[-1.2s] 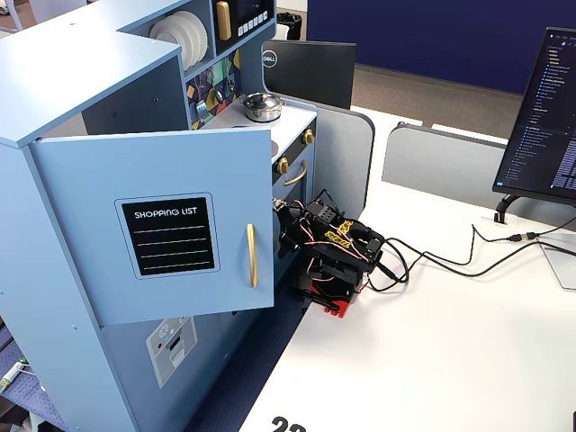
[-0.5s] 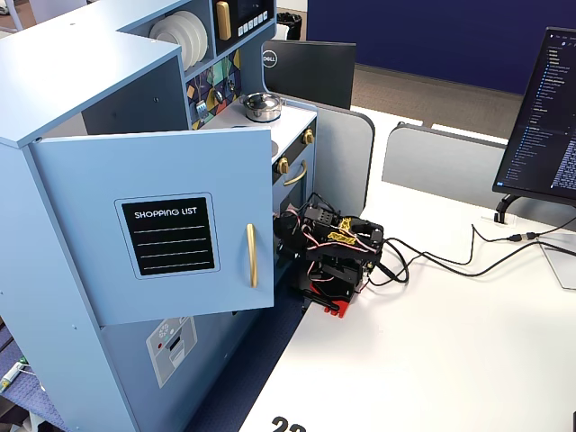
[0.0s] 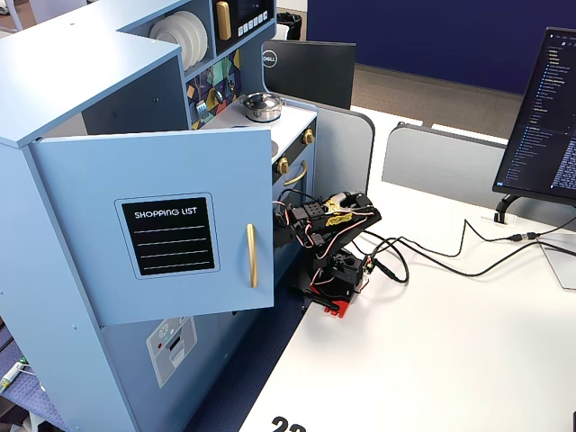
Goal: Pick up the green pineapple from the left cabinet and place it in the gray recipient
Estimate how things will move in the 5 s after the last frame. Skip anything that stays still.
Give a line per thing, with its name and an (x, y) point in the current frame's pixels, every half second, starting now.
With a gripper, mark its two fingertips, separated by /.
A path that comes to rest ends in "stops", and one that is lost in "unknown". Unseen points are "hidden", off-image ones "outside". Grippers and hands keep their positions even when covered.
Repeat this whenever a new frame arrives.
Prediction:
green toy pineapple: hidden hidden hidden hidden hidden hidden hidden (272, 120) (235, 118) hidden hidden
black robot gripper: (233, 256)/(229, 240) (210, 242)/(208, 218) (198, 240)/(196, 219) (185, 238)/(185, 220) (177, 234)/(177, 219) (191, 215)/(193, 200) (236, 173)/(242, 160) (256, 124)/(268, 114) (221, 128)/(232, 118) (210, 151)/(219, 136) (225, 182)/(231, 168)

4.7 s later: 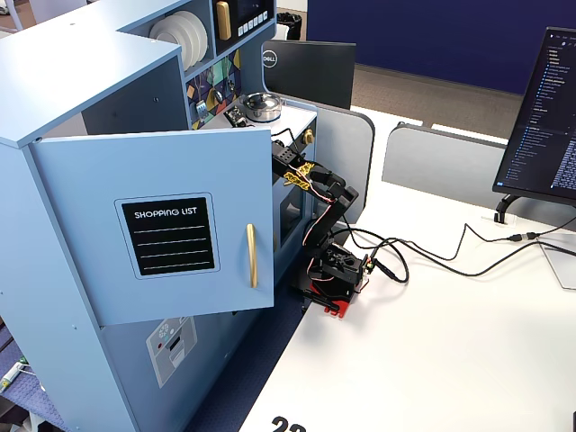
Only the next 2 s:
black robot gripper: (212, 161)/(220, 144) (235, 196)/(238, 184) (258, 231)/(256, 224) (272, 250)/(268, 245) (278, 258)/(276, 254)

